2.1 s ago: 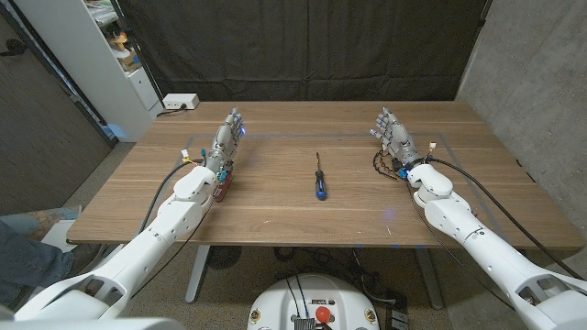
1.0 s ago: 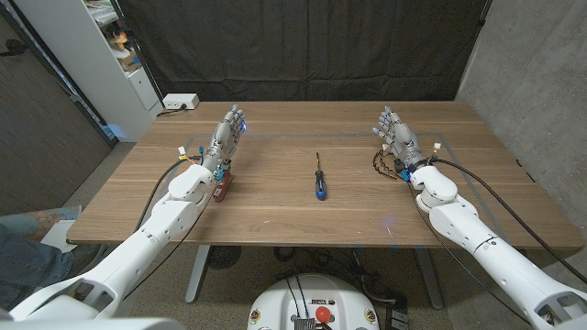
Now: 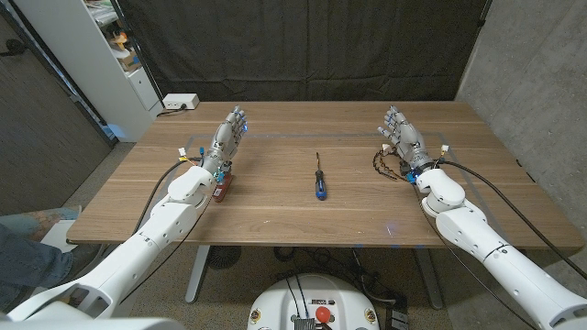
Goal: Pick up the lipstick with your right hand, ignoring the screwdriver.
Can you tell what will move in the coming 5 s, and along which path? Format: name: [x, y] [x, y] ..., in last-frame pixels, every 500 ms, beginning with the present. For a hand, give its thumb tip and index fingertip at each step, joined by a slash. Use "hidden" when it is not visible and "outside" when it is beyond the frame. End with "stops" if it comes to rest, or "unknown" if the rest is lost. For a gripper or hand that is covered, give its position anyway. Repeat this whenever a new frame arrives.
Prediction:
right robot hand: [379, 128]/[393, 106] [381, 126]/[393, 105] [382, 126]/[395, 105] [384, 125]/[399, 104] [387, 125]/[401, 104] [389, 125]/[404, 104] [393, 124]/[407, 104] [397, 124]/[414, 104] [402, 125]/[419, 105] [407, 127]/[424, 106] [411, 129]/[428, 109]

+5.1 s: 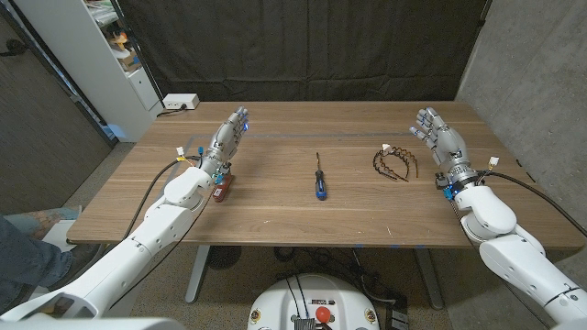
right robot hand: [412, 129]/[429, 109] [416, 130]/[434, 110] [419, 130]/[438, 110] [423, 131]/[442, 111] [426, 132]/[446, 113] [429, 134]/[449, 114] [433, 136]/[452, 117] [437, 139]/[457, 120] [441, 140]/[461, 122] [445, 143]/[465, 125] [449, 146]/[470, 128]

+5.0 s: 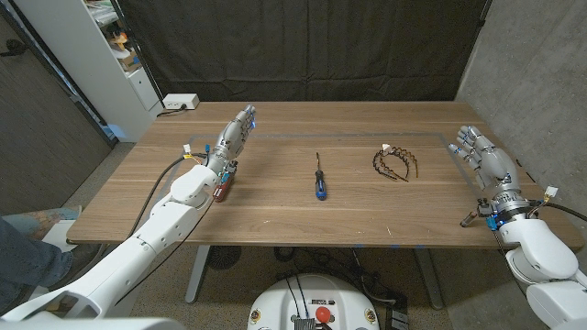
left robot hand: [254, 123]/[250, 105] [255, 123]/[252, 105] [256, 122]/[254, 105] [257, 121]/[255, 103] [259, 119]/[256, 101] [260, 117]/[257, 99] [261, 116]/[259, 99] stops
right robot hand: [449, 146]/[470, 128] [454, 150]/[475, 131] [459, 152]/[480, 135] [464, 155]/[484, 138] [470, 159]/[489, 142] [474, 162]/[492, 145] [479, 165]/[496, 149] [482, 171]/[499, 154] [487, 176]/[502, 159] [490, 180]/[505, 164] [493, 185]/[505, 169]

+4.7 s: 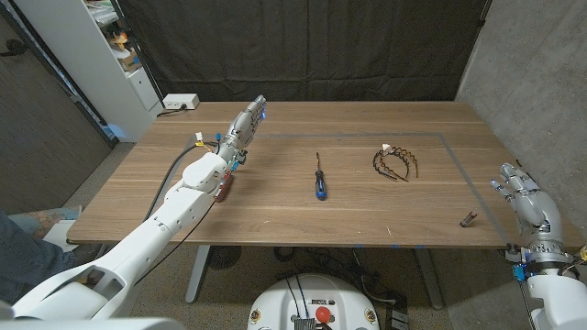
right robot hand: [492, 182]/[505, 166] [493, 187]/[504, 171] [495, 184]/[511, 173] [493, 184]/[514, 176] [487, 191]/[511, 181] [481, 197]/[509, 186] [472, 203]/[504, 191] [467, 205]/[499, 192] [466, 209]/[500, 195] [466, 214]/[501, 201] [465, 215]/[498, 204]

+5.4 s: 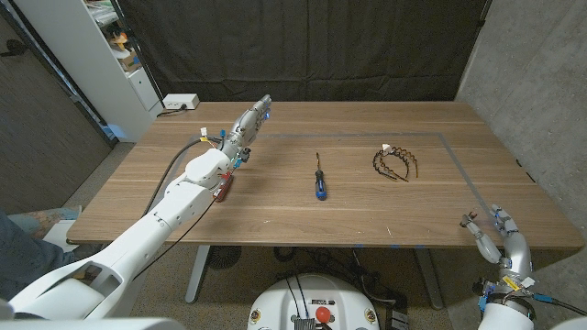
lipstick tube: [469, 219] [469, 219] [469, 219] [469, 219] [469, 219] [469, 219] [469, 218] [470, 217] [470, 215] [471, 212] [472, 207]
right robot hand: [464, 216]/[494, 206] [464, 217]/[489, 208] [463, 216]/[484, 209] [464, 216]/[480, 209] [466, 216]/[477, 211] [467, 216]/[474, 212] [468, 215]/[475, 211] [469, 214]/[476, 211] [469, 211]/[477, 208] [470, 208]/[478, 205] [471, 203]/[478, 200]

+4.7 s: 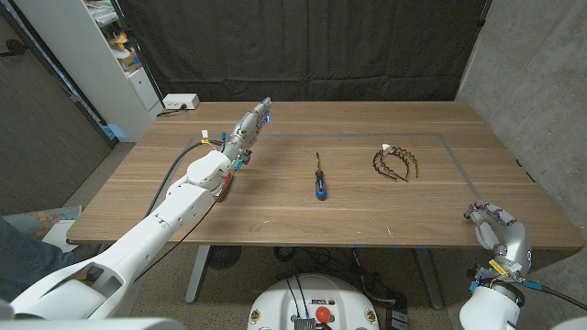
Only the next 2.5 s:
lipstick tube: [471, 211] [472, 204] [472, 197] [469, 188] [465, 178] [461, 169]
right robot hand: [471, 207]/[478, 204] [471, 201]/[479, 198] [471, 193]/[479, 190] [468, 185]/[476, 181] [464, 174]/[472, 169] [461, 164]/[469, 159]

